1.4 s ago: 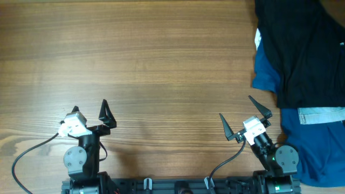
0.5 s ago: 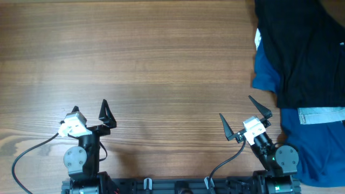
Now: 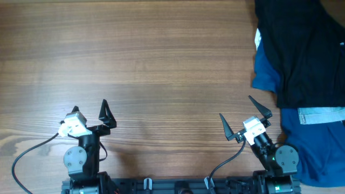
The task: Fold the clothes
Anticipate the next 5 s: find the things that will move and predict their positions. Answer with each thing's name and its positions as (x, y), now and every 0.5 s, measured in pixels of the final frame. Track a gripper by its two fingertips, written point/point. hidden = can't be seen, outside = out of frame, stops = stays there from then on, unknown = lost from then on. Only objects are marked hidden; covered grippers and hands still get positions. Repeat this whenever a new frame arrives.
robot's left gripper: (77, 107)/(104, 101) (77, 107)/(104, 101) (77, 107)/(104, 101) (77, 107)/(104, 101) (77, 107)/(104, 101) (75, 107)/(101, 100) (70, 109)/(96, 100) (75, 101)/(103, 97) (74, 60)/(104, 55) (98, 50)/(124, 45) (99, 48)/(124, 43)
robot's right gripper: (222, 114)/(248, 97) (222, 114)/(248, 97) (222, 114)/(248, 97) (222, 114)/(248, 97) (222, 114)/(248, 97) (222, 114)/(248, 97) (218, 118)/(240, 100) (226, 96)/(257, 75) (220, 30)/(245, 11) (233, 3)/outside (270, 12)/(288, 13)

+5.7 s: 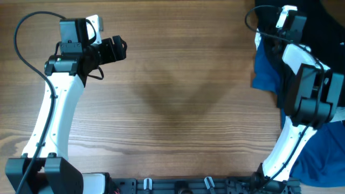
black shorts: (306, 53) (284, 58) (206, 78) (190, 82) (190, 82) (186, 80) (170, 69) (170, 69) (170, 69) (169, 69) (167, 71)
robot's left gripper: (103, 49)/(126, 45) (104, 43)/(122, 40) (73, 52)/(90, 44) (112, 68)/(127, 64) (102, 67)/(115, 64) (110, 55)/(110, 55) (94, 40)/(117, 33) (99, 77)/(126, 67) (122, 99)/(145, 95) (111, 117)/(131, 110) (120, 116)/(120, 116)
robot's right gripper: (275, 27)/(276, 27) (218, 0)/(218, 0) (110, 52)/(131, 41) (200, 31)/(223, 27) (200, 32)/(223, 26) (203, 32)/(226, 27) (203, 31)/(226, 26) (199, 37)/(221, 32) (197, 45)/(219, 39) stops

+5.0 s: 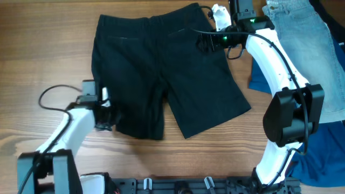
black shorts: (167, 71) (164, 73) (164, 73) (166, 72) (170, 69) (175, 66) (173, 70) (158, 80) (144, 88) (155, 77) (166, 69)
robot's left gripper: (120, 116)/(120, 116) (100, 120)/(109, 112) (100, 103)/(120, 88) (95, 83)/(117, 71) (93, 63)/(114, 53) (95, 36)/(115, 33) (110, 42)/(111, 42) (67, 100)/(71, 97) (49, 96)/(69, 76) (66, 66)/(88, 51) (73, 60)/(98, 46)
robot's right gripper: (197, 45)/(219, 39) (198, 49)/(219, 43) (188, 62)/(208, 56) (196, 67)/(217, 63) (212, 42)/(233, 41) (219, 27)/(244, 26) (212, 29)/(236, 28) (208, 37)/(232, 36) (217, 67)/(239, 72) (225, 29)/(225, 29) (242, 12)/(262, 19)

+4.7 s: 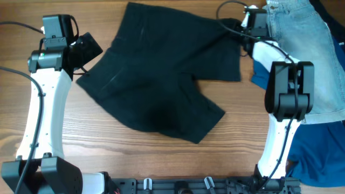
black shorts: (162, 71) (168, 68) (171, 66) (167, 67) (156, 72) (148, 75) (149, 75) (153, 73) (163, 68) (169, 65) (171, 66)
robot's left gripper: (72, 60)/(94, 46) (73, 59)/(100, 51) (85, 81)/(104, 75) (79, 89)/(79, 89) (61, 91)/(79, 71) (117, 83)/(143, 72) (124, 78)/(153, 72) (124, 75)/(153, 69) (125, 72)/(154, 65) (112, 75)/(141, 67) (112, 76)/(141, 69)
robot's right gripper: (236, 27)/(236, 28) (233, 18)/(251, 27) (222, 26)/(243, 31) (223, 26)/(244, 31) (218, 31)/(239, 35) (214, 51)/(240, 51) (195, 92)/(217, 87) (205, 106)/(209, 106) (227, 71)/(245, 74) (220, 108)/(236, 112) (235, 119)/(235, 119)

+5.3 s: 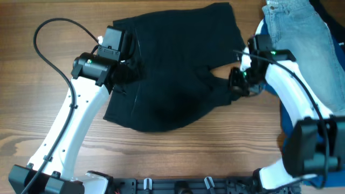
black shorts: (174, 66) (175, 65) (175, 65) (175, 65) (175, 65) (175, 64) (172, 67) (160, 84) (158, 78) (155, 71) (154, 66)
robot's left gripper: (112, 77)/(141, 69) (114, 77)/(142, 70) (114, 77)/(142, 69) (113, 81)/(141, 75) (116, 121)/(135, 106) (117, 132)/(124, 119) (112, 120)/(112, 120) (96, 117)/(96, 117) (91, 86)/(91, 86) (89, 63)/(89, 62) (87, 78)/(105, 61)
robot's right gripper: (231, 88)/(231, 88) (219, 76)/(237, 79) (220, 87)/(234, 87) (234, 91)/(234, 91) (238, 90)/(238, 90) (238, 88)/(238, 88) (237, 87)/(237, 87) (250, 94)/(250, 94) (219, 31)/(219, 31) (208, 25)/(209, 25) (196, 51)/(217, 47)

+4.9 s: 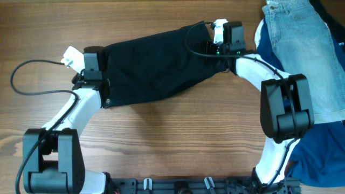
black shorts: (154, 66) (154, 66) (152, 67) (167, 65) (166, 66) (164, 67) (154, 68) (133, 58) (166, 50) (178, 49) (183, 49)
robot's left gripper: (81, 73)/(96, 53) (94, 91)/(113, 75) (94, 92)/(113, 75) (95, 91)/(113, 74) (100, 80)/(121, 72) (118, 82)/(118, 82) (99, 72)/(99, 72) (80, 49)/(81, 49) (153, 29)/(153, 29) (169, 33)/(169, 32) (179, 32)/(179, 32)
robot's right gripper: (196, 45)/(217, 43) (206, 50)/(206, 50) (204, 77)/(204, 77) (223, 50)/(225, 50) (212, 45)/(216, 44) (214, 44)/(218, 43) (210, 49)/(214, 48) (197, 51)/(199, 51) (206, 42)/(207, 41) (209, 46)/(209, 46) (206, 58)/(207, 58)

